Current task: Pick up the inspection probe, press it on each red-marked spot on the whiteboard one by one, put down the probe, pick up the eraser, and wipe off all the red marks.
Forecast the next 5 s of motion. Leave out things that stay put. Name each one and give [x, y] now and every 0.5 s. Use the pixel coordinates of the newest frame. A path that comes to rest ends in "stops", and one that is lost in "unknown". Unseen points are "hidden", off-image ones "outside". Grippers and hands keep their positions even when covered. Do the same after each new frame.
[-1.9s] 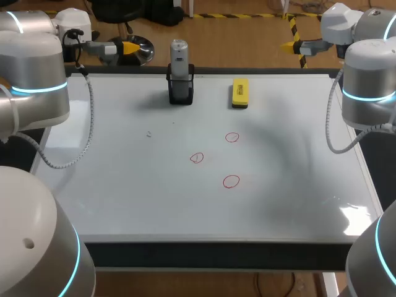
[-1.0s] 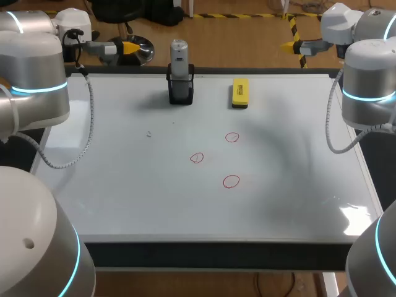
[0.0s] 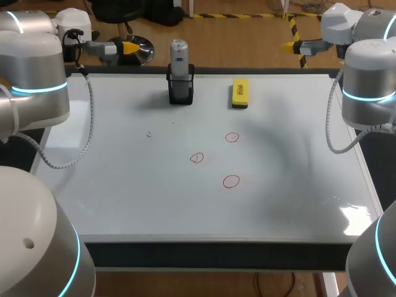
robot's left gripper: [117, 39] [117, 39] [128, 41] [140, 46] [154, 52] [159, 53] [160, 51] [167, 53] [181, 55] [189, 60] [191, 59]

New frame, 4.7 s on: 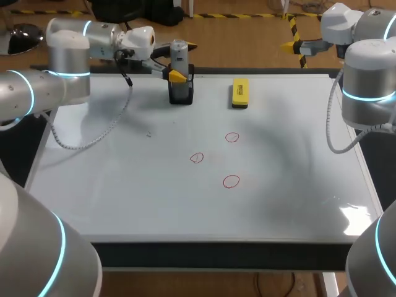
grey inspection probe: [179, 71] [179, 71] [179, 71] [180, 71] [180, 71] [179, 71] [179, 68] [181, 53] [180, 39] [172, 39] [161, 46]
robot's left gripper: [192, 61] [192, 61] [195, 63] [192, 62] [189, 62] [187, 61] [187, 59] [190, 42] [191, 28] [184, 22] [171, 35]

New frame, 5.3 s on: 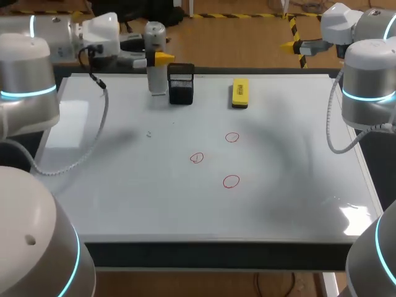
grey inspection probe: [156, 58] [152, 71] [149, 81] [146, 89] [144, 93] stops
robot's left gripper: [166, 47] [160, 61] [158, 69] [154, 78] [152, 81] stops
robot's right gripper: [300, 33] [300, 33] [300, 33] [300, 33] [300, 33] [300, 33] [300, 33] [300, 33] [296, 35] [277, 34] [258, 33]

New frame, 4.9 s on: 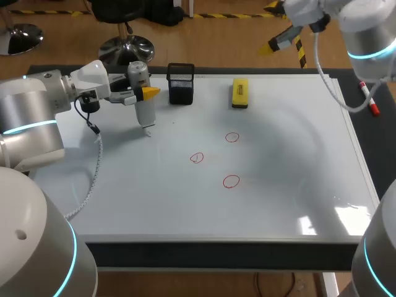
robot's right gripper: [261, 32] [252, 40] [250, 46] [247, 53] [245, 61] [244, 62] [242, 70] [240, 78] [243, 86] [248, 87] [240, 85]

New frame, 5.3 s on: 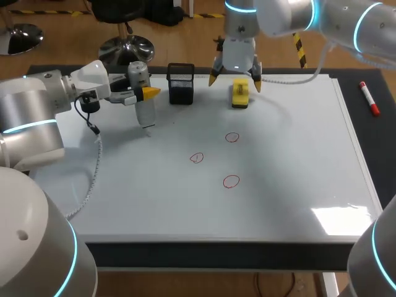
yellow whiteboard eraser: [240, 93] [240, 93] [240, 93] [240, 93] [240, 93] [240, 93] [241, 93] [241, 91] [244, 85] [255, 84] [270, 89]
robot's right gripper: [235, 89] [236, 91] [239, 94] [242, 96] [243, 96] [242, 95] [242, 95] [241, 93] [244, 86] [256, 85] [271, 90]

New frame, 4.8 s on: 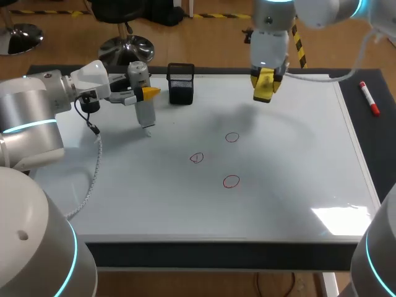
grey inspection probe: [142, 94] [142, 94] [142, 94] [142, 94] [142, 94] [142, 94] [145, 96] [154, 101] [167, 108] [180, 115] [188, 120]
yellow whiteboard eraser: [264, 85] [279, 93] [295, 100] [302, 102] [300, 100] stops
robot's left gripper: [149, 82] [149, 82] [149, 82] [149, 82] [149, 82] [149, 82] [150, 81] [160, 88] [175, 99] [190, 104] [198, 108]
robot's right gripper: [266, 87] [281, 94] [297, 101] [306, 102] [302, 100] stops

